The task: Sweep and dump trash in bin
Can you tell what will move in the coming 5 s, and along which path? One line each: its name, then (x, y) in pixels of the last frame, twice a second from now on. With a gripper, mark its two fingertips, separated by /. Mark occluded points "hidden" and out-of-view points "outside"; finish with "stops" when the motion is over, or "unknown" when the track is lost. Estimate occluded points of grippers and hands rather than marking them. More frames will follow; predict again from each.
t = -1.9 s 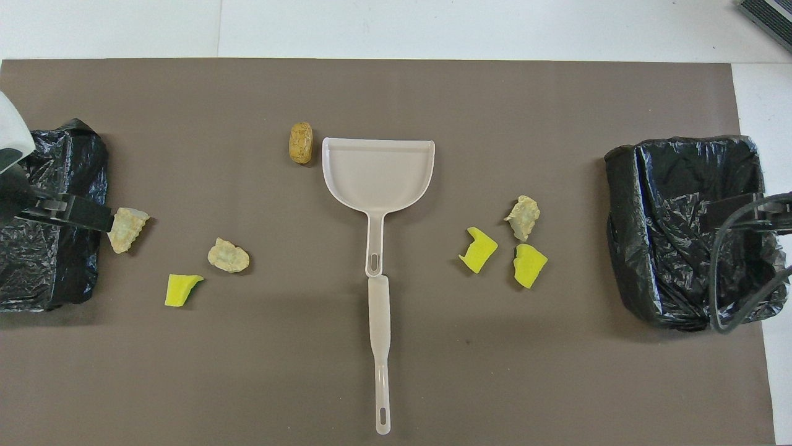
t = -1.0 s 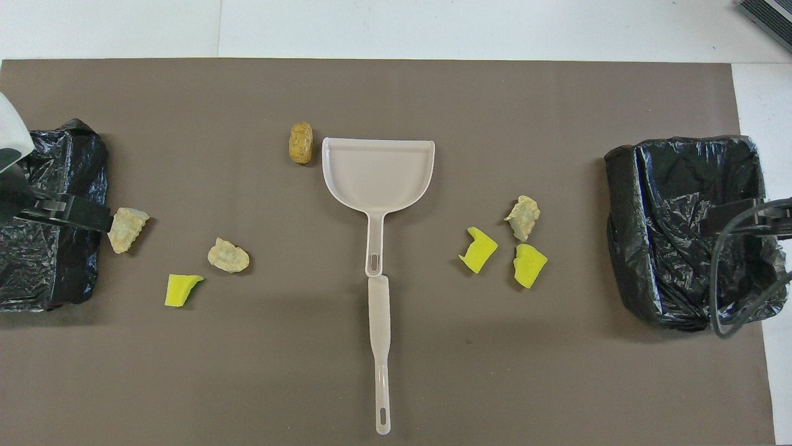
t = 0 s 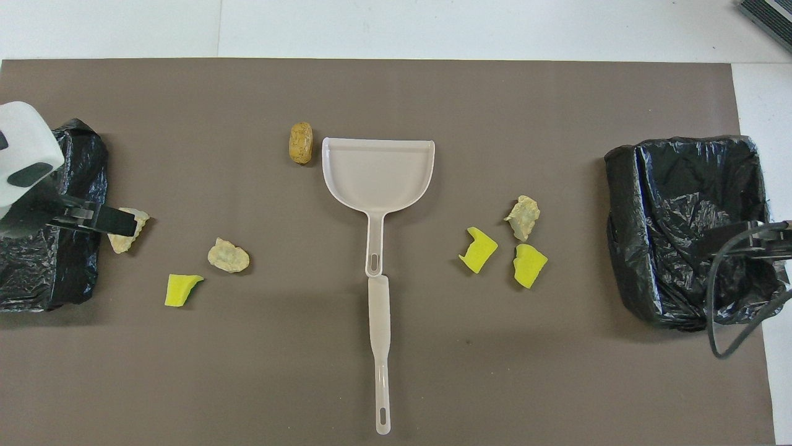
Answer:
beige dustpan: (377, 183) (377, 183) (377, 183) (377, 183) (377, 183) (377, 183) (383, 180) (389, 176) (413, 146) (427, 141) (414, 204)
beige hand brush: (380, 349) (380, 349) (380, 349) (380, 349) (380, 349) (380, 349) (381, 350) (382, 352) (380, 352) (362, 343) (284, 246)
robot's left gripper: (126, 226)/(61, 214) (205, 253)/(147, 239) (308, 298)/(253, 287) (385, 354)/(334, 345) (402, 379)/(354, 368) (406, 381)/(359, 370) (407, 385)/(365, 375) (399, 384)/(367, 377) (385, 381)/(372, 379) (349, 362)/(334, 361) (283, 275)/(269, 274)
robot's right gripper: (774, 251)/(704, 249) (770, 253)/(700, 251) (644, 210)/(582, 209) (520, 176)/(471, 172) (428, 213)/(380, 207) (394, 236)/(347, 231) (389, 251)/(366, 249) (392, 247)/(376, 245) (438, 215)/(421, 217) (498, 199)/(486, 210) (497, 215)/(493, 230)

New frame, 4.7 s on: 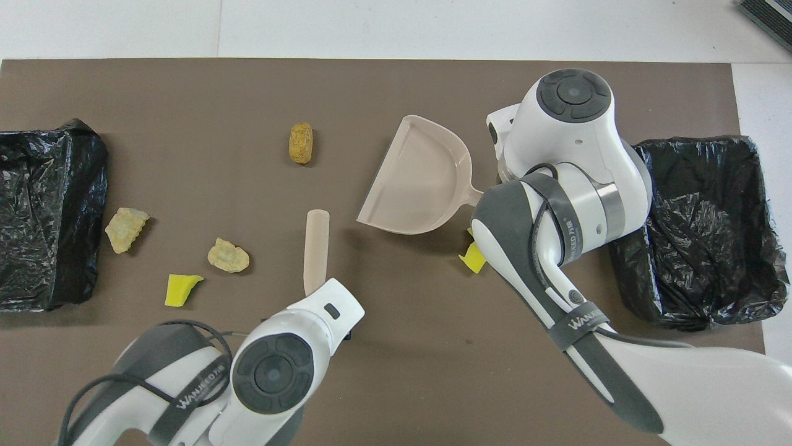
beige dustpan: (426, 181) (403, 224) (387, 251) (382, 251) (381, 250) (381, 250) (381, 252) (381, 257) stops
beige hand brush: (314, 286) (258, 210) (231, 150) (245, 137) (250, 172) (243, 208) (220, 225) (173, 220) (118, 224) (107, 257) (148, 260)
brown potato-shaped nugget: (301, 142) (301, 142) (301, 142) (303, 154) (310, 188) (315, 220) (317, 237) stops
robot's left gripper: (320, 322)/(305, 322) (249, 237)/(235, 234) (206, 174)/(194, 167) (223, 154)/(215, 143) (219, 185)/(215, 173) (214, 240)/(210, 227) (176, 242)/(171, 229) (118, 241)/(110, 228) (94, 252)/(78, 247) (102, 284)/(85, 284) (166, 288)/(152, 291)
robot's right gripper: (508, 201)/(502, 216) (480, 222)/(479, 238) (464, 239)/(464, 255) (463, 250)/(460, 266) stops

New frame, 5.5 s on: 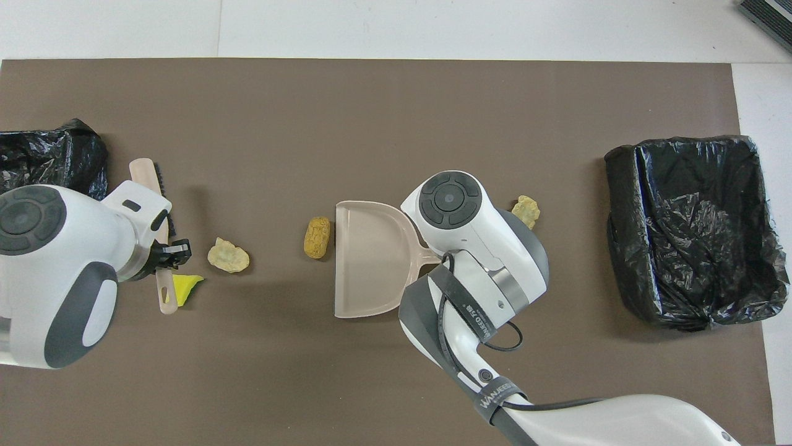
beige hand brush: (156, 233) (109, 243) (156, 261) (222, 264) (293, 271) (343, 281) (285, 301) (200, 341) (168, 359) (194, 329) (239, 289)
brown potato-shaped nugget: (317, 237) (317, 237) (317, 237) (324, 237) (338, 238) (390, 240) stops
angular striped bread piece: hidden (148, 223) (182, 221) (246, 222) (314, 228) (366, 234) stops
rounded striped bread piece: (228, 256) (228, 256) (229, 257) (259, 261) (314, 268) (369, 278) stops
yellow sponge wedge: (182, 289) (182, 289) (182, 289) hidden hidden (182, 289) (182, 289) hidden (182, 289) (200, 270) (252, 227)
robot's left gripper: (173, 262)/(158, 267) (116, 279)/(100, 284) (159, 288)/(145, 291) (222, 290)/(209, 291) (301, 297)/(289, 298) (355, 308)/(343, 309) (311, 322)/(298, 328) (230, 359)/(217, 368) (182, 391)/(169, 401) (217, 353)/(204, 362) (252, 312)/(239, 317)

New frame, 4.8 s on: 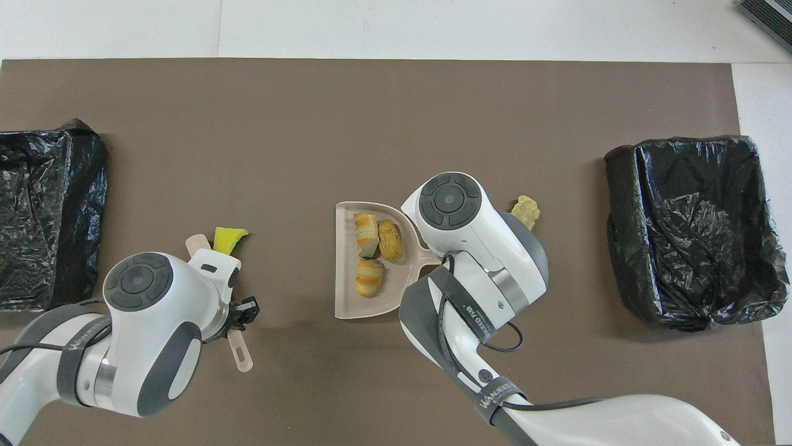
beige dustpan: (381, 259) (381, 259) (381, 259) (381, 259) (381, 259) (382, 255) (413, 225) (513, 183) (651, 173) (761, 202) (784, 217)
beige hand brush: (219, 301) (271, 269) (316, 280) (334, 298) (331, 304) (303, 291) (280, 287) (312, 307) (354, 347) (356, 356) (358, 356)
brown potato-shaped nugget: (390, 240) (390, 240) (390, 240) (394, 242) (398, 244) (399, 241) (430, 214) (531, 177) (671, 171) (780, 197) (781, 208)
angular striped bread piece: (366, 234) (366, 234) (366, 231) (371, 235) (375, 237) (377, 235) (407, 205) (509, 163) (651, 152) (746, 183) (706, 212)
rounded striped bread piece: (369, 278) (369, 278) (369, 278) (370, 278) (372, 280) (372, 277) (398, 248) (490, 207) (623, 197) (736, 227) (760, 246)
yellow sponge wedge: (228, 240) (291, 206) (330, 209) (343, 214) (343, 216) (345, 212) (377, 179) (480, 130) (622, 118) (721, 153) (720, 190)
robot's left gripper: (237, 324)/(225, 330) (280, 298)/(267, 299) (333, 311)/(321, 309) (333, 327)/(320, 324) (332, 340)/(319, 337) (308, 322)/(293, 320) (281, 318)/(266, 317) (307, 327)/(292, 327) (363, 389)/(349, 389) (364, 379)/(337, 381) (339, 314)/(290, 323)
robot's right gripper: (461, 247)/(461, 263) (461, 247)/(461, 263) (461, 247)/(461, 263) (461, 247)/(461, 263) (461, 247)/(461, 263) (461, 248)/(461, 264) (488, 228)/(486, 245) (600, 196)/(596, 213) (750, 200)/(744, 216) outside outside

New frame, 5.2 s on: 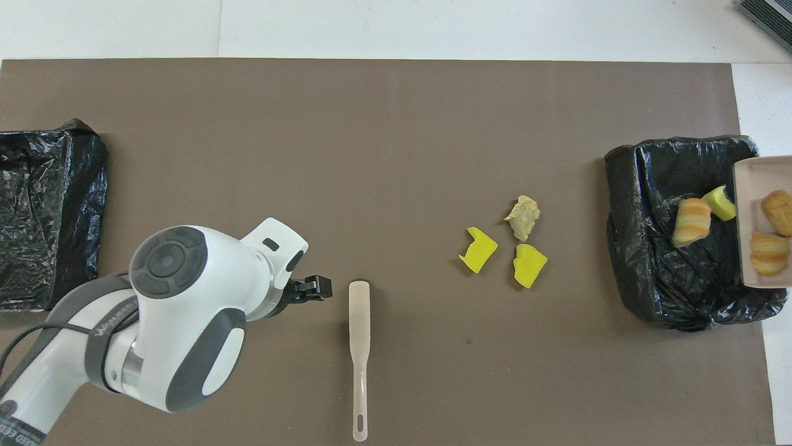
beige dustpan: (791, 222) (791, 223) (791, 206) (701, 179) (551, 156) (407, 156) (361, 163) (352, 173) stops
brown potato-shaped nugget: (781, 212) (718, 241) (720, 236) (721, 235) hidden (721, 235) stops
angular striped bread piece: (692, 222) (675, 228) stops
rounded striped bread piece: (768, 253) (699, 270) (701, 262) (702, 261) hidden (702, 261) stops
robot's left gripper: (319, 294)/(269, 302) (235, 256)/(182, 258) (188, 230)/(130, 229) (173, 213)/(114, 213) (149, 205)/(84, 203) (115, 215)/(46, 210) (110, 235)/(40, 230) (112, 252)/(43, 247) (114, 246)/(45, 241) (116, 236)/(48, 231) (171, 201)/(111, 194)
robot's right gripper: outside outside outside outside (615, 221)/(596, 231) (417, 227)/(399, 226) (358, 232)/(341, 230) (357, 245)/(341, 244) (381, 254)/(334, 253) (400, 313)/(347, 319) (398, 395)/(349, 400)

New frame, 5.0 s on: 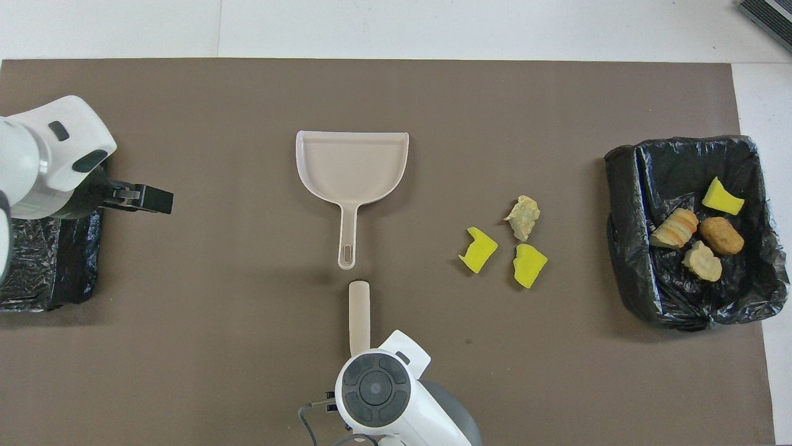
beige dustpan: (351, 176) (351, 176) (351, 176) (351, 176) (351, 174) (330, 159) (309, 163) (311, 204) (342, 244) (366, 261) (365, 261)
beige hand brush: (359, 356) (360, 356) (367, 354) (448, 332) (558, 290) (569, 266) (516, 267) (542, 269) (557, 284) (498, 296) (432, 294)
notched yellow sponge piece: (478, 250) (478, 250) (478, 250) (478, 250) (478, 250) (478, 250) (456, 258) (441, 263) (441, 263) (420, 258) (374, 249)
yellow sponge chunk: (528, 265) (528, 265) (528, 265) (528, 265) (528, 265) (527, 264) (492, 276) (471, 282) (473, 281) (451, 279) (401, 274)
pale ragged bread piece: (522, 217) (522, 217) (522, 217) (522, 217) (522, 217) (519, 218) (487, 225) (469, 230) (473, 230) (466, 226) (441, 214)
robot's left gripper: (162, 205)/(101, 198) (267, 187)/(217, 177) (342, 206)/(295, 199) (364, 229)/(322, 224) (351, 229)/(335, 228) (326, 216)/(311, 213) (262, 208)/(247, 200) (241, 236)/(234, 221) (281, 265)/(279, 249) (294, 274)/(293, 258) (295, 275)/(294, 260)
robot's right gripper: (398, 393)/(348, 399) (389, 399)/(353, 401) (375, 396)/(362, 396) (431, 384)/(416, 383) (579, 329)/(563, 330) (601, 297)/(586, 299) (519, 308)/(505, 309) (558, 303)/(542, 303) (583, 326)/(568, 327) (520, 337)/(506, 338) (435, 334)/(423, 333)

